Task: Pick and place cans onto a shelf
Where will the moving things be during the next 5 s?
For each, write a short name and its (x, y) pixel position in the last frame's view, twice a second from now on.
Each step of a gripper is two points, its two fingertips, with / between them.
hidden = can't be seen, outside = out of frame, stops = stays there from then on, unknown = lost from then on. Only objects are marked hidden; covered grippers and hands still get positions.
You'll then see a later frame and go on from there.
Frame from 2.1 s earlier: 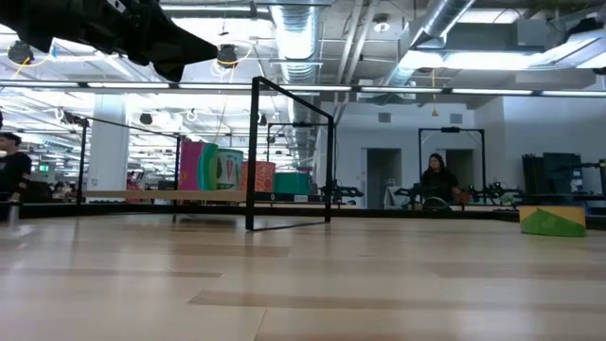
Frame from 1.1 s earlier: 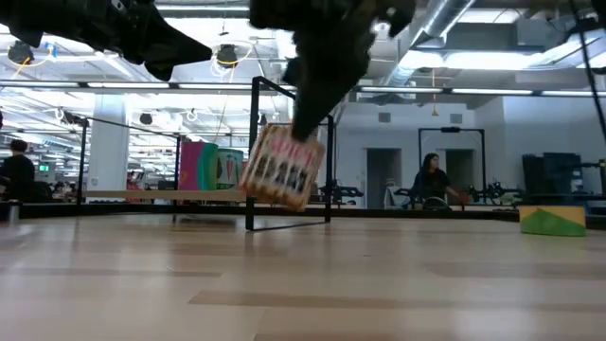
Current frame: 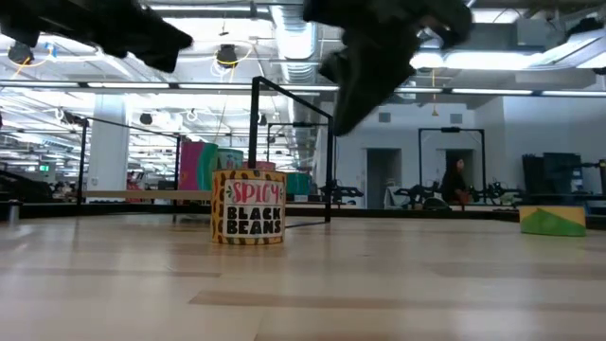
spicy black beans can: (248, 207) (248, 207) (248, 207) (243, 206) (199, 128) (224, 155) (230, 164) (232, 169) stops
robot's left gripper: (193, 42)/(192, 42) (177, 85)/(173, 84) (228, 160)/(210, 163) (232, 183)/(229, 184) (199, 108)/(198, 108) (232, 140)/(232, 140) (239, 149)/(239, 149) (240, 153)/(241, 153) (240, 154)/(241, 155) (239, 154)/(240, 155) (240, 119)/(240, 119)
robot's right gripper: (340, 134)/(335, 135) (381, 92)/(380, 93) (389, 86)/(387, 88) (388, 86)/(387, 87) (388, 85)/(387, 86) (386, 82)/(385, 84) (387, 83)/(386, 84) (387, 83)/(386, 84) (387, 82)/(386, 83) (387, 83)/(386, 83) (393, 93)/(392, 93)

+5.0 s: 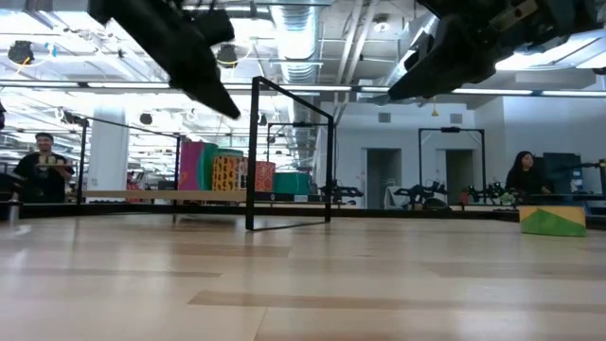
tall cherries can: hidden hidden hidden hidden hidden hidden hidden hidden hidden (57, 112) (97, 131)
robot's left gripper: (240, 119)/(240, 119) (86, 66)/(85, 66) outside outside outside outside outside outside outside (47, 70)/(47, 70) (122, 105)/(122, 105)

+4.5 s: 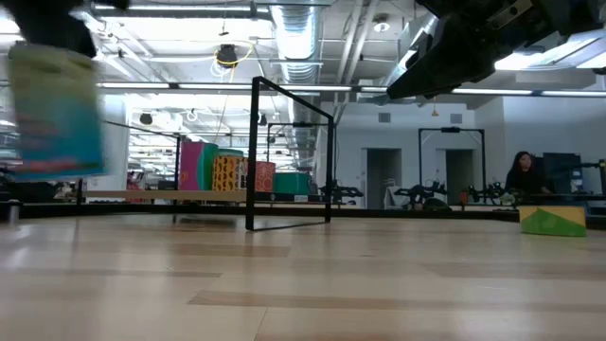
tall cherries can: (57, 112) (97, 131) (138, 150) (162, 162) stops
robot's left gripper: (47, 70)/(47, 70) (122, 105)/(122, 105) (144, 131)/(144, 131) (156, 139)/(156, 139) (154, 132)/(157, 132) (182, 69)/(183, 67) (206, 39)/(206, 39) (212, 45)/(212, 45) stops
robot's right gripper: (391, 91)/(390, 92) (392, 93)/(391, 94) (392, 93)/(391, 94) (393, 94)/(391, 95) (393, 94)/(392, 95) (393, 91)/(393, 91) (436, 115)/(436, 115) (524, 163)/(522, 165) (551, 209)/(550, 206) (552, 210)/(550, 207) (547, 221)/(546, 217)

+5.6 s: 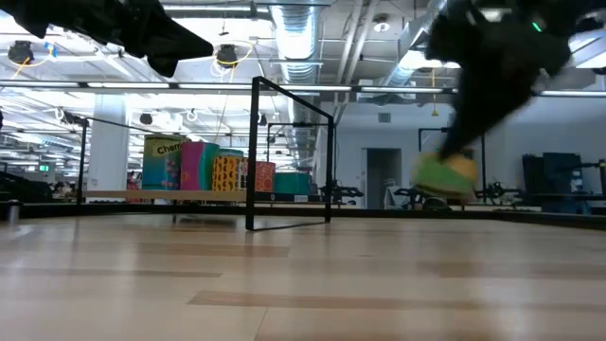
short green and yellow can: (445, 176) (272, 193) (247, 214) (237, 222) (237, 222) (230, 215) (218, 204) (208, 183) (221, 153) (248, 164) (253, 171)
robot's left gripper: (211, 49)/(211, 49) (211, 50)/(211, 49) (210, 52)/(210, 52) (176, 42)/(176, 42) (174, 95)/(174, 94) (218, 175)/(204, 180) (223, 209)/(213, 215) (195, 165)/(195, 165) (225, 149)/(225, 149) (256, 157)/(256, 157) (263, 157)/(263, 157)
robot's right gripper: (442, 163)/(441, 164) (269, 180)/(269, 179) (229, 196)/(231, 194) (288, 109)/(287, 107) (354, 110)/(354, 110) (361, 109)/(361, 109) stops

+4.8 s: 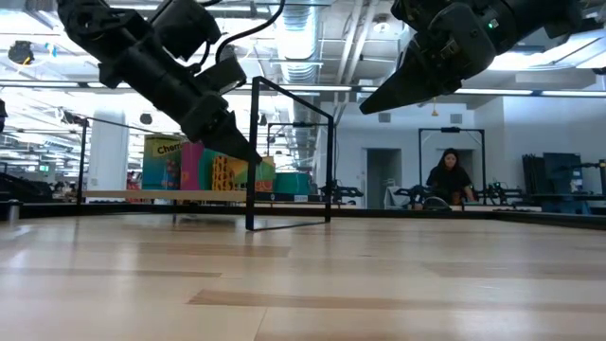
short green and yellow can: (252, 169) (254, 174) (256, 179) stops
robot's left gripper: (260, 161)/(260, 161) (264, 155)/(264, 155) (258, 158)/(258, 159) (251, 146)/(251, 146) (242, 127)/(242, 127) (223, 155)/(223, 155) (230, 147)/(230, 147) (231, 146)/(231, 146) (239, 163)/(239, 163) (242, 164)/(242, 164) (248, 159)/(248, 159)
robot's right gripper: (362, 110)/(361, 110) (362, 110)/(361, 110) (362, 110)/(361, 110) (362, 111)/(362, 111) (364, 102)/(363, 102) (375, 120)/(374, 120) stops

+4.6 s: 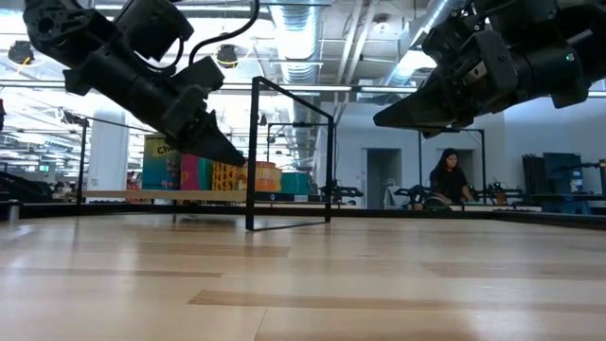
robot's left gripper: (243, 163)/(243, 163) (251, 155)/(251, 155) (251, 155)/(251, 155) (251, 156)/(251, 156) (254, 152)/(254, 152) (252, 154)/(252, 154) (261, 176)/(261, 176) (263, 177)/(263, 177) (259, 164)/(259, 164) (233, 122)/(233, 122) (197, 93)/(197, 93)
robot's right gripper: (375, 119)/(374, 120) (375, 119)/(374, 120) (375, 119)/(374, 120) (375, 119)/(374, 120) (375, 119)/(374, 120) (375, 119)/(374, 120) (375, 120)/(374, 120) (375, 121)/(375, 122) (376, 122)/(375, 123) (377, 124)/(376, 125) (396, 84)/(395, 85)

